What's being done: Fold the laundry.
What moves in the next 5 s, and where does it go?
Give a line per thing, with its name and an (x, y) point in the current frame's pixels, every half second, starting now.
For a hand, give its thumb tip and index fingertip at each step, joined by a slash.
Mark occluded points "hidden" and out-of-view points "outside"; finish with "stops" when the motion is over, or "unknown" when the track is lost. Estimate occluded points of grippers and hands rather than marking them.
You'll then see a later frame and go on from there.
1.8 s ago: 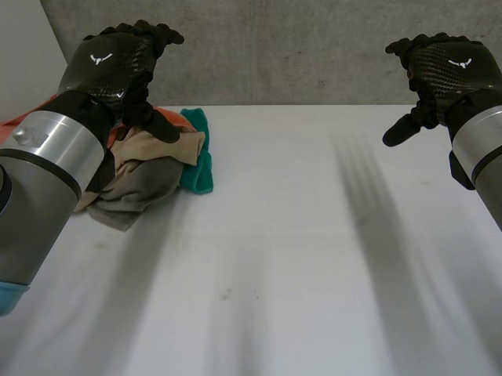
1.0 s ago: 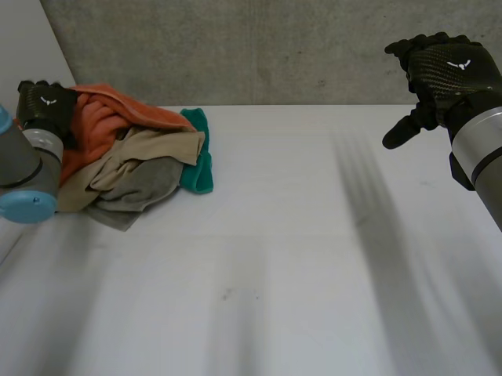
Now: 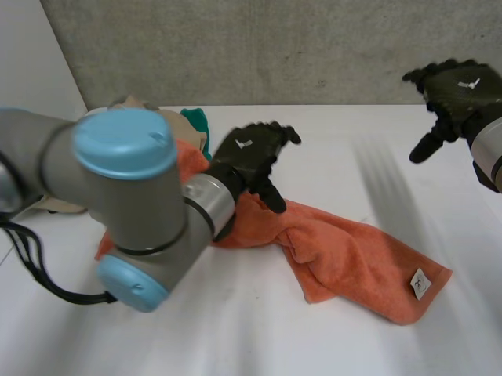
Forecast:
orange towel: (271, 231) (271, 231) (273, 227) (318, 192) (309, 218) (307, 223) (307, 223) (312, 194) (329, 105) (338, 69) (327, 178)
left robot hand: (281, 208)/(298, 141) (158, 228)/(179, 161) (165, 223)/(180, 196) (165, 139)/(170, 106) (189, 186)/(202, 117) (197, 257)/(222, 196) (204, 239)/(219, 207) (160, 150)/(173, 123) (151, 65)/(162, 51) (163, 56)/(171, 48) (181, 198)/(189, 176)
right robot hand: (414, 158)/(405, 78) (371, 266)/(341, 196) (365, 237)/(352, 213) (430, 108)/(413, 82) (415, 172)/(391, 112) (404, 238)/(385, 190) (393, 229)/(382, 207) (480, 123)/(478, 101) (500, 55)/(500, 37) (487, 67)/(480, 50) (461, 221)/(450, 192)

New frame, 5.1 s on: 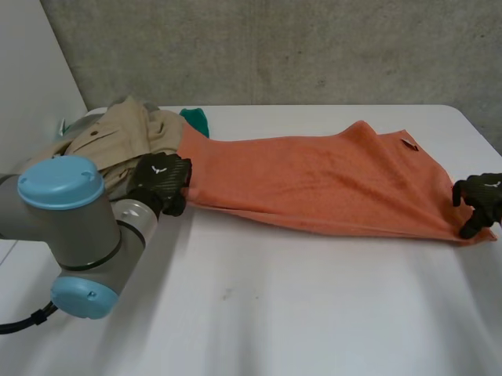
orange towel: (329, 182) (313, 161) (301, 148) (305, 162) (324, 205) (333, 228) (333, 233) (333, 237) (328, 121) (323, 89) (324, 172)
left robot hand: (180, 205)/(187, 184) (197, 113)/(200, 89) (206, 52)/(206, 25) (189, 91)/(189, 66) (182, 171)/(188, 147) (182, 225)/(192, 200) (176, 266)/(187, 240) (170, 307)/(182, 280) (167, 126)/(177, 115) (166, 66)/(173, 56) (176, 161)/(181, 138)
right robot hand: (464, 233)/(456, 204) (414, 237)/(407, 180) (406, 226)/(405, 180) (467, 186)/(468, 162) (500, 183)/(499, 156) (500, 216)/(498, 186) (500, 249)/(500, 224) (500, 282)/(500, 262) (500, 112)/(500, 104) (486, 77)/(482, 70) (470, 200)/(461, 184)

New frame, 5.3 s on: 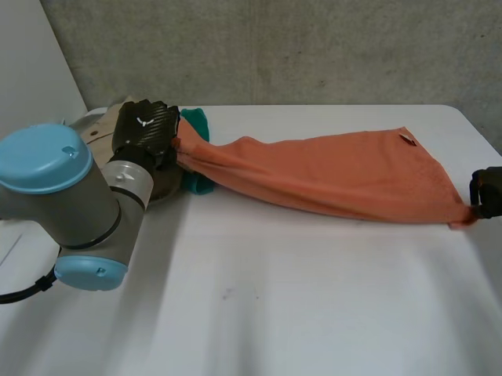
orange towel: (325, 174) (333, 196) (341, 230) (343, 214) (341, 213) (362, 216) (350, 219) (323, 220) (338, 223) (320, 224) (305, 224)
left robot hand: (173, 155)/(176, 136) (174, 210)/(181, 187) (186, 247)/(195, 220) (190, 195)/(193, 149) (199, 198)/(206, 128) (207, 211)/(220, 137) (202, 218)/(216, 141) (200, 210)/(213, 130) (216, 216)/(231, 137) (236, 199)/(255, 116) (257, 214)/(275, 138)
right robot hand: (480, 213)/(474, 200) (500, 219)/(500, 199) (491, 213)/(487, 193) (469, 159)/(458, 128) (486, 175)/(472, 134) (500, 197)/(495, 168) (384, 208)/(378, 189) (308, 205)/(278, 166) (402, 222)/(381, 189) (369, 209)/(353, 153) (335, 215)/(316, 147)

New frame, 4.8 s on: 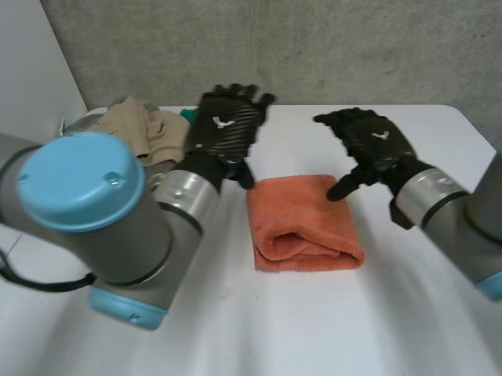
orange towel: (304, 224) (306, 224) (306, 224) (306, 224) (315, 216) (382, 191) (413, 185) (426, 183) (425, 181) (358, 108) (322, 140)
left robot hand: (248, 184)/(270, 99) (270, 259)/(283, 197) (261, 233)/(283, 159) (266, 243)/(296, 164) (268, 235)/(303, 154) (289, 204)/(326, 116) (299, 220)/(337, 133) (295, 245)/(333, 161) (274, 248)/(310, 163) (222, 182)/(243, 82) (216, 186)/(231, 108)
right robot hand: (332, 196)/(316, 119) (340, 244)/(317, 188) (368, 225)/(349, 164) (339, 254)/(334, 198) (351, 221)/(347, 186) (435, 157)/(431, 139) (455, 168)/(452, 129) (457, 190)/(441, 138) (440, 152)/(430, 129) (395, 28)/(384, 25) (385, 66)/(368, 46)

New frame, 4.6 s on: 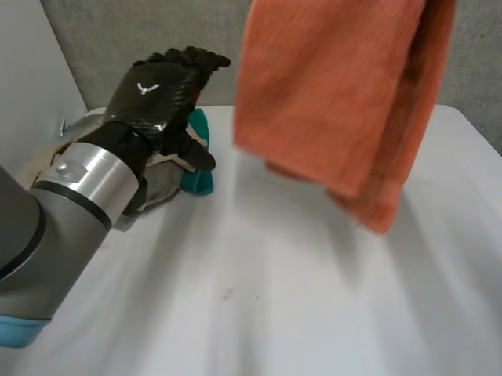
orange towel: (341, 90) (317, 152) (293, 214) (284, 232) (299, 184) (314, 137) (298, 227) (303, 201) (327, 195) (350, 228) (345, 212)
left robot hand: (210, 165)/(227, 62) (217, 191)/(231, 119) (223, 216)/(235, 177) (223, 215)/(234, 195) (211, 176)/(225, 152) (200, 137)/(216, 110) (204, 237)/(224, 205) (195, 210)/(214, 178) (189, 187)/(209, 147) (206, 219)/(227, 167) (210, 214)/(223, 175)
right robot hand: (384, 0)/(373, 0) (385, 83)/(366, 57) (386, 166)/(360, 114) (385, 210)/(356, 149) (382, 197)/(354, 151) (378, 184)/(353, 153) (380, 196)/(346, 144) (411, 150)/(388, 119) (467, 128)/(453, 111) (476, 171)/(461, 156) (478, 163)/(470, 147)

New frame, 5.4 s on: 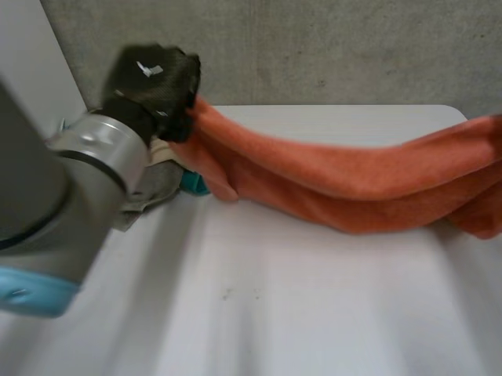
orange towel: (345, 179) (336, 163) (333, 132) (314, 172) (305, 197) (313, 199) (318, 200) (318, 200) (324, 184) (328, 206) (322, 213)
left robot hand: (186, 132)/(193, 106) (184, 92)/(194, 67) (186, 147)/(196, 121) (182, 207)/(196, 163) (178, 239)/(192, 192) (173, 232)/(183, 201) (170, 222)/(178, 201) (171, 207)/(179, 187) (148, 210)/(157, 188) (160, 199)/(170, 177) (178, 150)/(187, 132)
right robot hand: (500, 129)/(500, 110) (500, 117)/(482, 92) (467, 143)/(450, 114) (447, 206)/(427, 175) (443, 243)/(419, 208) (462, 238)/(436, 199) (465, 246)/(441, 207) (445, 273)/(429, 239) (490, 228)/(487, 206) (480, 236)/(464, 185) (376, 268)/(357, 188)

